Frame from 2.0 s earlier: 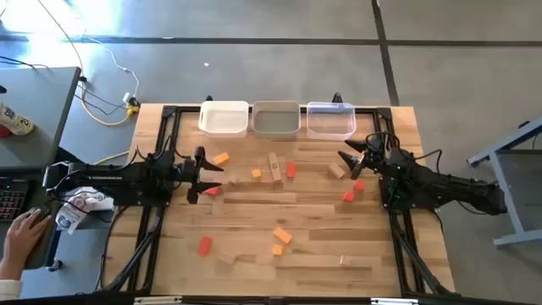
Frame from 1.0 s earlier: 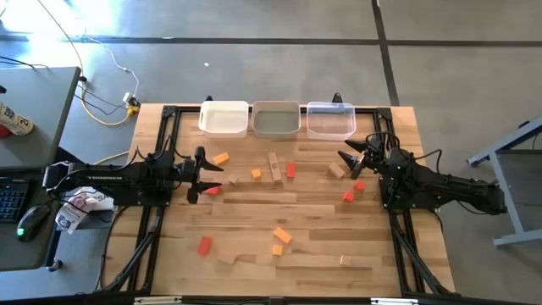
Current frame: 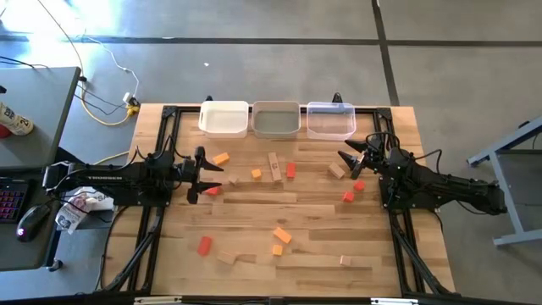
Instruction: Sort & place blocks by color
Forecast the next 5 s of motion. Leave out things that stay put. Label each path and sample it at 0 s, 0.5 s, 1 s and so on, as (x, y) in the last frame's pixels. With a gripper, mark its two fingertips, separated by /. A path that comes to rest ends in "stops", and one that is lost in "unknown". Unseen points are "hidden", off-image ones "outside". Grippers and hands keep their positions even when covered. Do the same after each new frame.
orange rectangular block: (221, 158) (221, 158) (221, 158) (221, 158) (221, 158) (221, 158) (221, 158) (222, 158) (223, 158) (225, 153) (228, 133)
robot's left gripper: (224, 172)/(222, 184) (224, 172)/(222, 184) (224, 169)/(222, 182) (221, 148)/(224, 161) (217, 145)/(222, 156) (216, 147)/(222, 155) (216, 150)/(223, 158) (216, 157)/(223, 164) (217, 159)/(221, 163) (220, 159)/(223, 162) (228, 137)/(231, 140)

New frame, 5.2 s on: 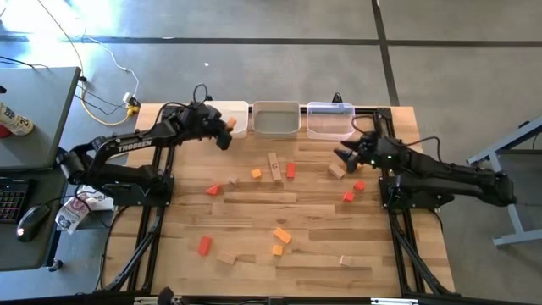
orange rectangular block: (229, 125) (226, 117) (226, 114) hidden hidden hidden (226, 125) stops
short plain wooden block: (336, 170) (336, 170) (336, 170) (336, 170) (336, 170) (336, 170) (336, 170) hidden hidden hidden (323, 131)
robot's left gripper: (228, 125)/(231, 128) (222, 120)/(226, 123) (222, 119)/(227, 122) (222, 120)/(229, 124) (221, 115)/(228, 120) (225, 127)/(230, 134) (230, 135)/(235, 142) (231, 137)/(236, 145) (231, 137)/(236, 145) (226, 148)/(230, 156) (222, 169)/(225, 177)
robot's right gripper: (333, 151)/(340, 144) (327, 159)/(334, 153) (325, 166)/(332, 158) (325, 167)/(332, 158) (323, 166)/(329, 155) (325, 163)/(332, 152) (330, 168)/(340, 159) (330, 171)/(341, 163) (333, 176)/(338, 172) (327, 171)/(331, 168) (318, 145)/(322, 142)

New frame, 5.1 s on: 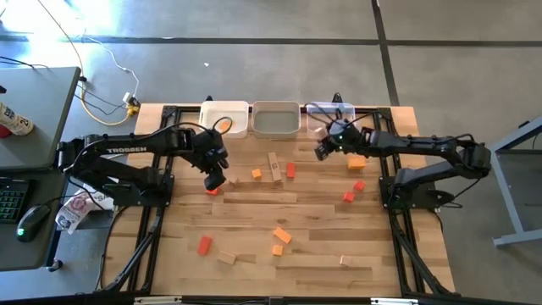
short plain wooden block: (323, 131) (329, 117) (332, 115) (332, 118) (333, 118) (332, 121) (330, 125) (329, 126) (329, 126) (329, 126) hidden
robot's left gripper: (221, 171)/(225, 180) (214, 180)/(218, 189) (204, 192)/(210, 201) (196, 207)/(203, 215) (196, 226)/(204, 232) (201, 238)/(210, 244) (199, 241)/(209, 246) (196, 241)/(206, 247) (195, 241)/(205, 246) (198, 241)/(202, 244) (210, 228)/(214, 232)
robot's right gripper: (319, 139)/(322, 136) (328, 115)/(333, 113) (331, 123)/(335, 122) (333, 124)/(338, 123) (330, 123)/(336, 121) (328, 120)/(336, 118) (324, 113)/(332, 111) (322, 113)/(330, 111) (321, 114)/(329, 112) (318, 117)/(326, 114) (307, 126)/(313, 122)

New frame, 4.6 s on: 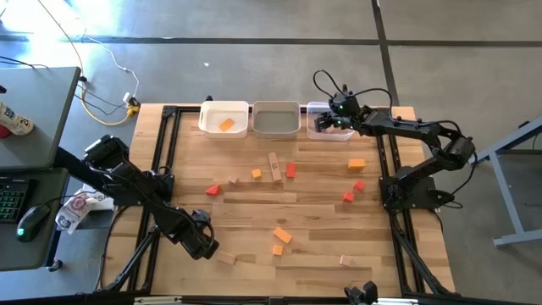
red rectangular block: hidden hidden (230, 186) (244, 158) (250, 123) (253, 109) (263, 109) (266, 111) (267, 120) (268, 125) (268, 125)
robot's left gripper: (199, 240)/(204, 243) (213, 223)/(216, 226) (226, 186)/(229, 191) (242, 156)/(245, 161) (249, 124)/(251, 129) (252, 107)/(255, 112) (265, 109)/(268, 114) (265, 111)/(268, 116) (262, 114)/(267, 120) (262, 112)/(268, 120) (257, 113)/(262, 122)
robot's right gripper: (317, 118)/(325, 115) (305, 129)/(310, 124) (299, 141)/(304, 135) (300, 142)/(306, 136) (297, 136)/(303, 130) (297, 135)/(303, 129) (297, 136)/(303, 130) (295, 144)/(300, 138) (304, 163)/(309, 157) (323, 167)/(329, 160) (340, 171)/(344, 162)

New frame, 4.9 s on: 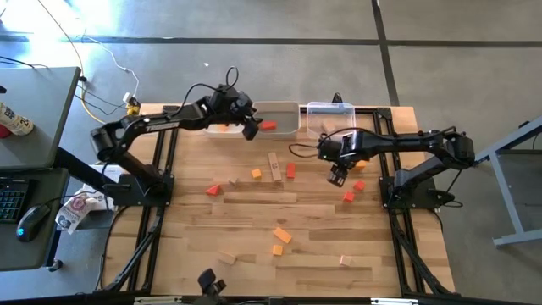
orange rectangular block: (357, 164) (357, 164) (357, 164) (357, 164) (357, 164) (359, 165) (334, 159) (308, 153) (283, 147) (279, 147) (276, 146)
robot's left gripper: (257, 112)/(262, 120) (256, 122)/(261, 131) (255, 124)/(259, 134) (255, 124)/(259, 134) (255, 124)/(259, 134) (251, 129)/(255, 139) (249, 133)/(252, 143) (255, 142)/(255, 153) (266, 146)/(265, 158) (274, 148)/(272, 160) (276, 147)/(275, 156)
robot's right gripper: (338, 170)/(342, 162) (351, 167)/(352, 157) (353, 164)/(354, 154) (356, 170)/(355, 160) (354, 168)/(354, 164) (355, 169)/(356, 165) (328, 165)/(330, 160) (302, 158)/(304, 153) (280, 153)/(282, 148) (275, 153)/(276, 147) (273, 150)/(274, 144)

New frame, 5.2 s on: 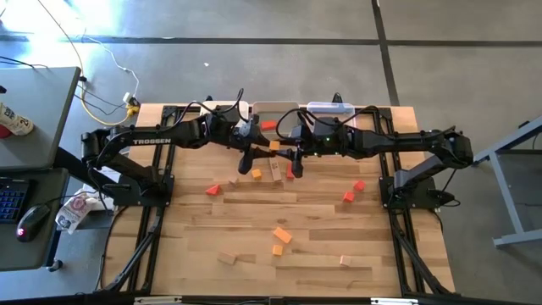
orange rectangular block: (274, 146) (271, 143) (245, 115) (228, 107) (225, 106) (229, 128) stops
robot's left gripper: (276, 149)/(275, 154) (269, 143)/(269, 149) (240, 117)/(243, 121) (225, 110)/(229, 113) (218, 110)/(222, 112) (215, 107)/(223, 112) (220, 108)/(227, 114) (222, 117)/(229, 125) stops
robot's right gripper: (273, 151)/(274, 145) (275, 153)/(278, 142) (277, 156)/(280, 145) (272, 154)/(277, 144) (270, 159)/(276, 151) (270, 162)/(277, 156) (267, 159)/(275, 153) (266, 161)/(274, 155) (268, 166)/(276, 160) (270, 167)/(278, 162) (273, 166)/(280, 161)

